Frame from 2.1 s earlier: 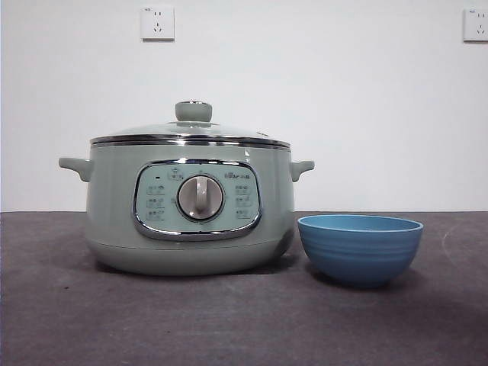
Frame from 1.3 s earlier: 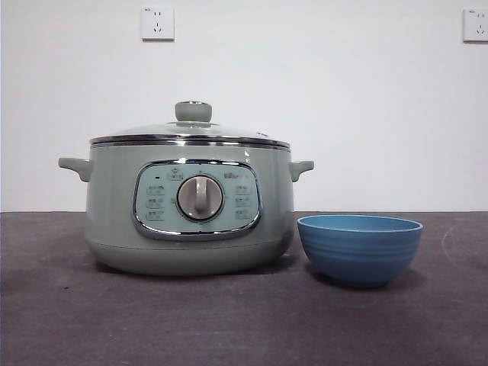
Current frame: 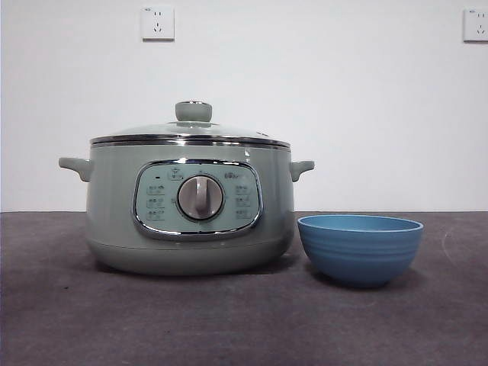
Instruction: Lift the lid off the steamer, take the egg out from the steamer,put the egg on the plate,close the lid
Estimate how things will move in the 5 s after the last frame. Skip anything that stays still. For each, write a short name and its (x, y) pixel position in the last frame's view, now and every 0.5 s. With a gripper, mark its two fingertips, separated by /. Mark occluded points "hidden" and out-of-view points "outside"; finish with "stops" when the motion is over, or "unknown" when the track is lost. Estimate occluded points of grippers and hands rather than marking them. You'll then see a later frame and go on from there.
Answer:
glass lid with green knob: (191, 131) (191, 131) (191, 131) (191, 131) (191, 131) (191, 131) (191, 131) (191, 131) (184, 123) (153, 53) (130, 0)
left gripper: outside outside outside (134, 23)/(176, 13) (174, 89)/(218, 71) (185, 120)/(227, 111) (185, 124)/(220, 121) (191, 122)/(218, 120) (186, 110)/(213, 107) outside outside
right gripper: outside (464, 5)/(431, 0) (462, 9)/(428, 0) (460, 18)/(427, 0) (464, 24)/(431, 0) (464, 24)/(431, 0) (464, 24)/(431, 0) (464, 24)/(431, 0) (464, 24)/(431, 0) (449, 20)/(412, 0) (419, 30)/(375, 0)

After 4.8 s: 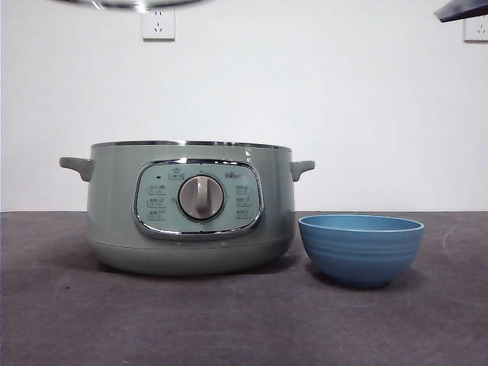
right gripper: (437, 18)/(396, 0) (397, 45)/(347, 0) (313, 62)/(263, 6) (213, 102)/(235, 91) (155, 163)/(219, 175) (159, 194)/(222, 202) (169, 199)/(217, 205) (174, 205)/(209, 210) (175, 206)/(207, 211) (182, 178)/(215, 184) (224, 90)/(258, 99)

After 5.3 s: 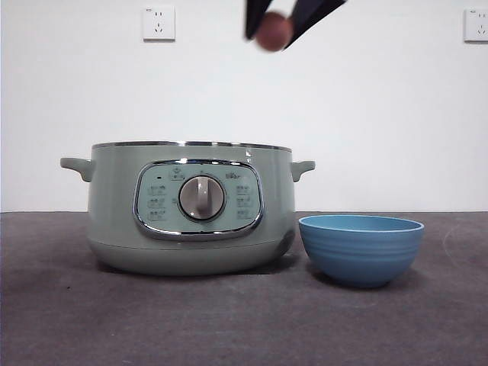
glass lid with green knob: hidden hidden hidden hidden hidden hidden hidden hidden hidden (124, 0) (170, 71)
brown egg: (273, 31) (336, 64) (348, 132) (353, 192) (360, 225) hidden hidden hidden hidden hidden hidden
right gripper: (249, 39)/(284, 49) (311, 75)/(348, 78) (322, 143)/(362, 143) (324, 203)/(366, 200) (329, 241)/(370, 238) (330, 260)/(370, 258) (331, 263)/(371, 261) (313, 228)/(367, 227) outside outside outside

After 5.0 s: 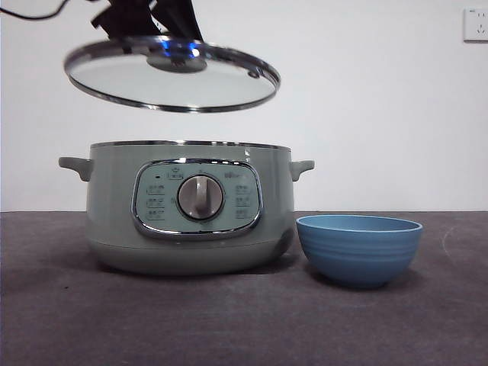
glass lid with green knob: (172, 74) (181, 109) (184, 120) (194, 128) stops
left gripper: (168, 52)/(202, 47) (179, 90)/(213, 90) (183, 105)/(216, 104) (190, 116)/(222, 115) (187, 119)/(220, 119) (182, 120)/(220, 120) (169, 100)/(214, 97) (143, 24)/(186, 8) outside outside outside

